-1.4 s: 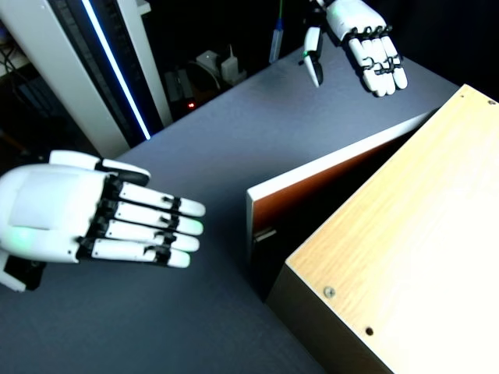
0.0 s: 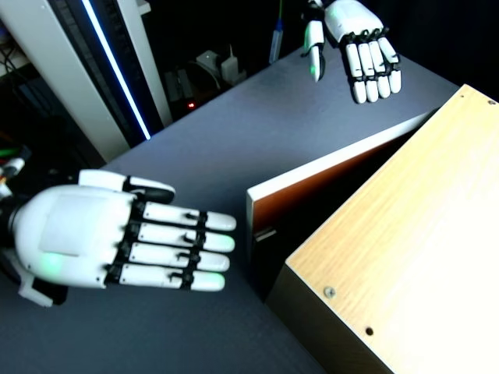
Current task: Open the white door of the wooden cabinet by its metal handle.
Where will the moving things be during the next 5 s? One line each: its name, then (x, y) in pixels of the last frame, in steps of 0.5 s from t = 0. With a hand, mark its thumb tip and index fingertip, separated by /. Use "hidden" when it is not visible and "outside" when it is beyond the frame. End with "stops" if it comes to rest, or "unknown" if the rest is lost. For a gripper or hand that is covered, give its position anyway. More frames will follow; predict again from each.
white cabinet door with brown inner face: (326, 187) (326, 187) (325, 185) (320, 173) (317, 166) (316, 157) (316, 150) (318, 141) (322, 129) (329, 119) (335, 112)
left robot hand: (174, 193)/(235, 224) (184, 201)/(246, 233) (193, 203)/(256, 234) (193, 182)/(260, 205) (192, 171)/(258, 184) (195, 153)/(260, 163) (193, 141)/(261, 145) (196, 130)/(262, 128) (209, 117)/(269, 110) (229, 98)/(284, 89) (243, 84)/(293, 73)
right robot hand: (317, 81)/(361, 102) (319, 82)/(361, 103) (319, 82)/(360, 103) (319, 83)/(358, 104) (320, 82)/(359, 103) (318, 79)/(359, 100) (320, 78)/(361, 98) (322, 76)/(363, 93) (326, 69)/(367, 84) (331, 57)/(377, 71) (331, 47)/(382, 63)

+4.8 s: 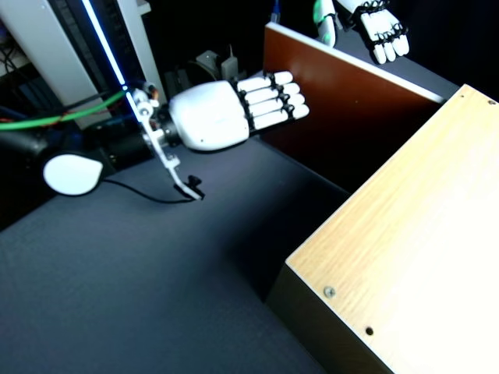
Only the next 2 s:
white cabinet door with brown inner face: (334, 113) (338, 110) (343, 107) stops
left robot hand: (241, 87)/(292, 76) (246, 80)/(295, 69) (251, 73)/(297, 61) (250, 74)/(299, 64) (240, 86)/(300, 77)
right robot hand: (330, 48)/(382, 63) (333, 46)/(381, 63) (337, 44)/(380, 63) (338, 41)/(380, 63) (335, 40)/(381, 64)

